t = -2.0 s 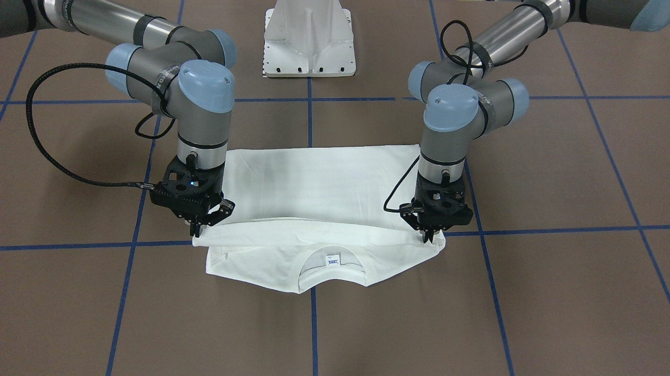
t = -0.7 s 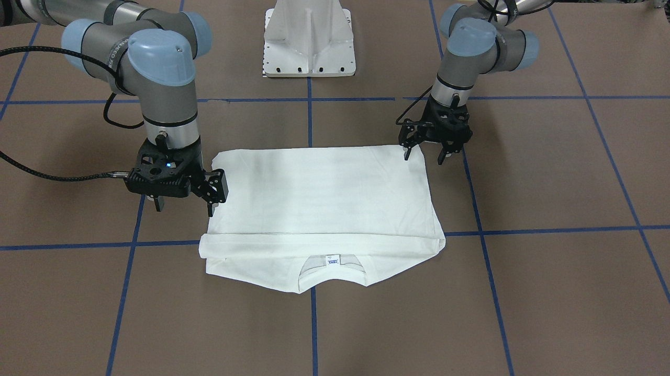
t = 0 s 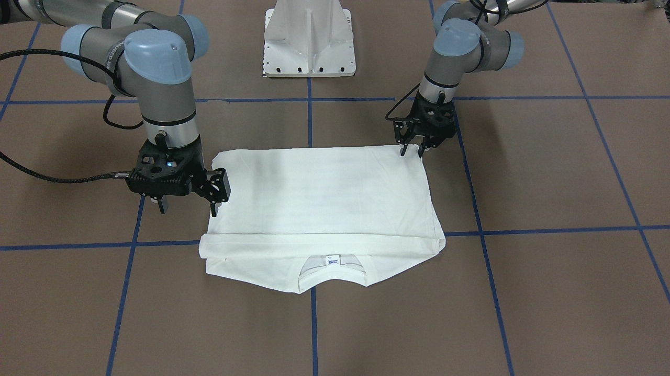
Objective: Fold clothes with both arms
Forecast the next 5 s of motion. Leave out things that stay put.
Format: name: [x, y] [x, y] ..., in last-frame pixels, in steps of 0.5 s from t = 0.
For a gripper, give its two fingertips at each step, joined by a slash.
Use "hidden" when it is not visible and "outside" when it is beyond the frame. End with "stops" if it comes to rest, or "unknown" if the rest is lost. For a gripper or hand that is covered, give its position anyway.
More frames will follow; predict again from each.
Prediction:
white T-shirt: [322, 214] [322, 214] [355, 231] [392, 251] [416, 263] [416, 263] [416, 263] [416, 263] [416, 263] [415, 263] [381, 247]
robot's left gripper: [419, 157]/[401, 154] [414, 157]/[413, 157] [469, 195]/[469, 195] [523, 292]/[522, 292] [524, 342]/[513, 341] [540, 323]/[493, 314] [541, 320]/[493, 311] stops
robot's right gripper: [214, 215]/[167, 212] [215, 214]/[168, 211] [216, 214]/[170, 211] [221, 212]/[175, 209] [241, 210]/[196, 207] [311, 219]/[273, 211] [342, 215]/[310, 208] [341, 211]/[316, 206] [335, 211]/[319, 208] [327, 212]/[326, 211] [280, 213]/[279, 213]

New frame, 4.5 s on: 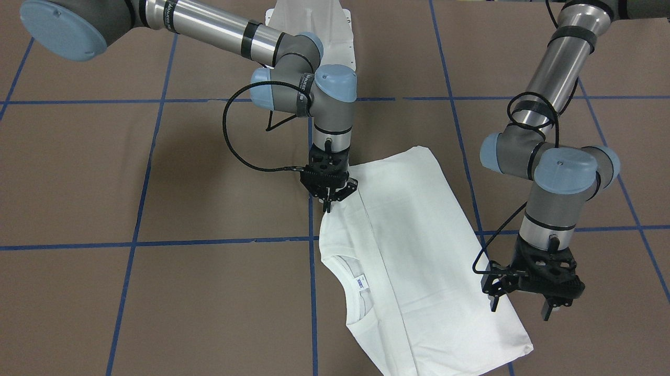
white T-shirt: [416, 263] [382, 247] [348, 231] [329, 222] stops
robot's right gripper: [327, 211]/[326, 211] [281, 213]/[280, 213] [261, 164]/[260, 164] [271, 138]/[265, 137] [291, 148]/[260, 145] [316, 188]/[278, 182] [309, 198]/[274, 191] [304, 199]/[269, 192] [300, 199]/[265, 192] [291, 197]/[256, 190] [267, 195]/[232, 188]

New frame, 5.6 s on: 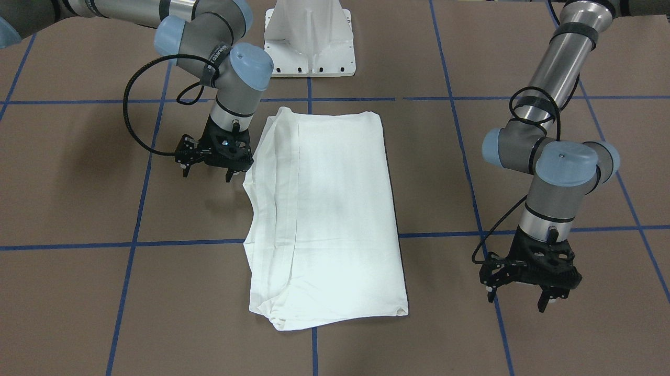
robot's right gripper: [225, 181]/[187, 176] [295, 157]/[258, 158] [314, 133]/[286, 138] [298, 132]/[285, 134] [290, 134]/[290, 134] [301, 128]/[286, 131] [301, 127]/[286, 130] [293, 129]/[293, 129] [287, 127]/[287, 127] [262, 123]/[262, 123] [249, 123]/[248, 124]

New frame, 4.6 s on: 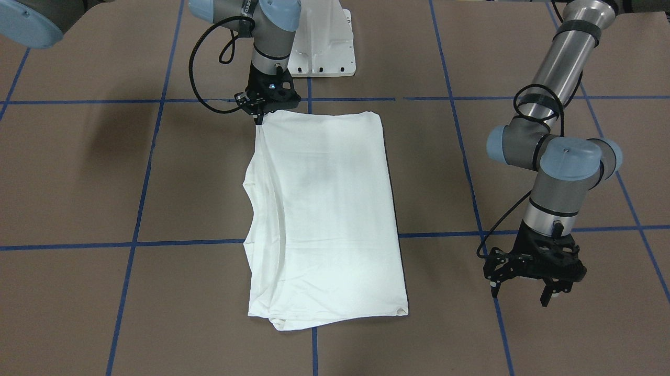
robot's left gripper: [542, 304]/[496, 295] [538, 303]/[493, 294] [519, 288]/[475, 276] [472, 206]/[434, 193] [411, 132]/[378, 125] [387, 125]/[358, 122] [378, 129]/[358, 127] [375, 129]/[360, 127] [366, 127]/[365, 127] stops
robot's right gripper: [258, 124]/[258, 124] [248, 124]/[245, 124] [266, 131]/[238, 134] [256, 122]/[218, 129] [246, 125]/[208, 130] [245, 126]/[208, 131] [246, 126]/[208, 131] [244, 129]/[206, 133] [253, 125]/[222, 122] [262, 121]/[241, 112] [272, 121]/[253, 110]

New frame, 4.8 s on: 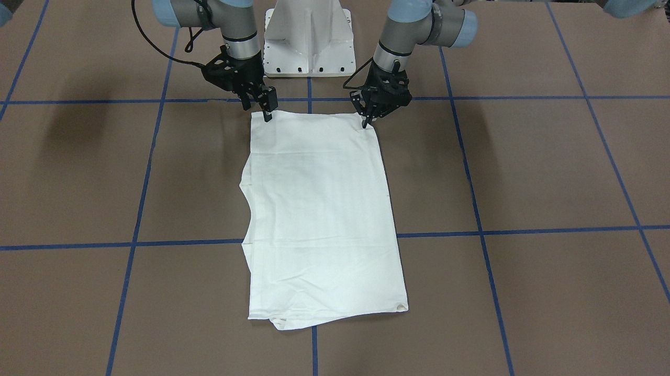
white T-shirt: [321, 220] [321, 220] [321, 220] [321, 220] [320, 216] [319, 207] [317, 188] [316, 168] [317, 173] [320, 189] [322, 203]
robot's left gripper: [365, 128]/[364, 128] [365, 128]/[365, 128] [366, 128]/[366, 128] [366, 128]/[366, 128] [365, 126]/[364, 126] [362, 98]/[361, 98] [362, 52]/[362, 52] [362, 81]/[361, 81] [369, 141]/[369, 141] [376, 208]/[375, 208] [399, 227]/[375, 224]
robot's right gripper: [267, 121]/[248, 111] [277, 122]/[258, 110] [285, 126]/[266, 114] [286, 129]/[271, 120] [278, 131]/[277, 130] [272, 100]/[271, 99] [265, 54]/[263, 54] [269, 87]/[268, 86] [272, 132]/[271, 132] [279, 182]/[277, 181] [286, 194]/[266, 185]

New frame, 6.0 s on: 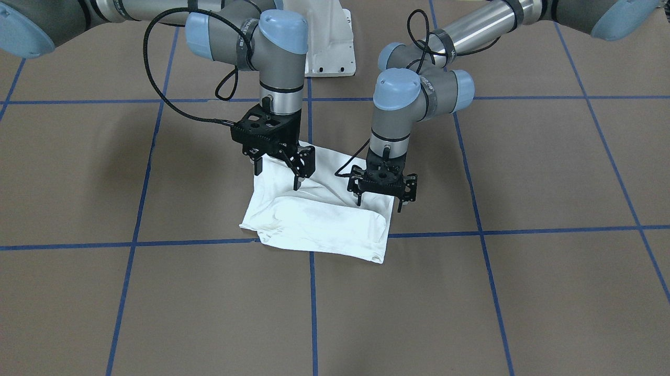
robot's left gripper: [398, 211]/[362, 205] [405, 265]/[365, 263] [449, 308]/[404, 299] [489, 302]/[443, 287] [492, 301]/[446, 286] [495, 299]/[450, 284] stops
robot's right gripper: [295, 189]/[260, 176] [295, 189]/[259, 175] [306, 189]/[271, 176] [320, 203]/[287, 190] [295, 225]/[267, 213] [239, 282]/[216, 272] [284, 251]/[260, 243] [295, 232]/[274, 223] [289, 230]/[269, 220] [286, 224]/[264, 213] [293, 214]/[272, 205]

